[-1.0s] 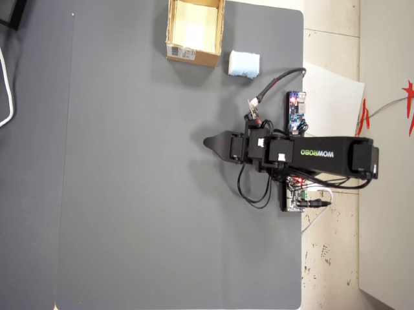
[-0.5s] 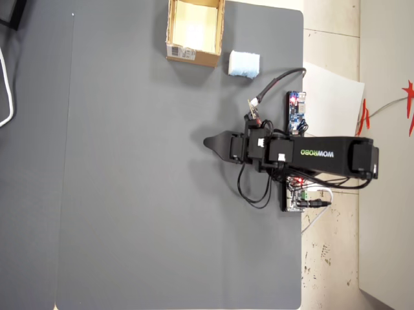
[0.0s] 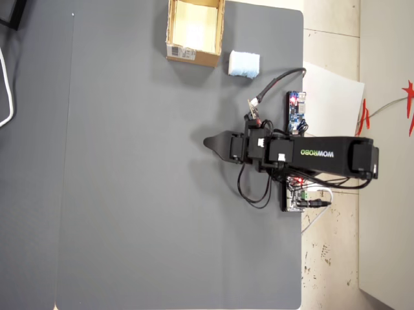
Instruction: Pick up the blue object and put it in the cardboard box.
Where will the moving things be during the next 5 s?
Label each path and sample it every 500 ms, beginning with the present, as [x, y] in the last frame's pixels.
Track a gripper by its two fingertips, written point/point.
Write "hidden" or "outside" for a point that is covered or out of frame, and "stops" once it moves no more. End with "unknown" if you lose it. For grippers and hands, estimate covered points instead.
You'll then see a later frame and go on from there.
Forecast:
light blue yarn-wrapped block: [244, 65] [244, 65] [244, 65] [244, 65] [244, 65] [244, 65] [244, 65] [244, 65] [243, 61] [243, 56] [243, 50]
black robot gripper: [204, 142]/[207, 143] [204, 142]/[207, 143] [204, 142]/[207, 143] [204, 129]/[209, 137] [212, 103]/[217, 121] [224, 75]/[226, 102] [237, 47]/[235, 83] [242, 49]/[241, 80] [243, 50]/[243, 74] [242, 45]/[242, 68] [240, 38]/[241, 63]

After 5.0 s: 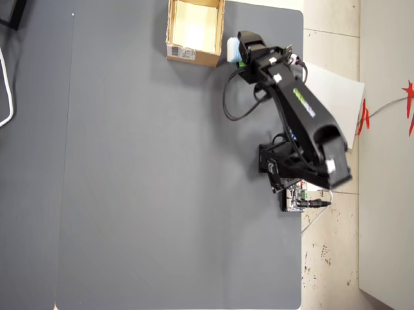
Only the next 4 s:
light blue yarn-wrapped block: [243, 50] [225, 33] [208, 18] [194, 11] [188, 9] stops
black robot gripper: [240, 38]/[241, 63] [220, 19]/[223, 47] [203, 5]/[207, 35] [194, 10]/[197, 39] [187, 58]/[193, 78] [190, 122]/[196, 129] [200, 141]/[204, 142] stops

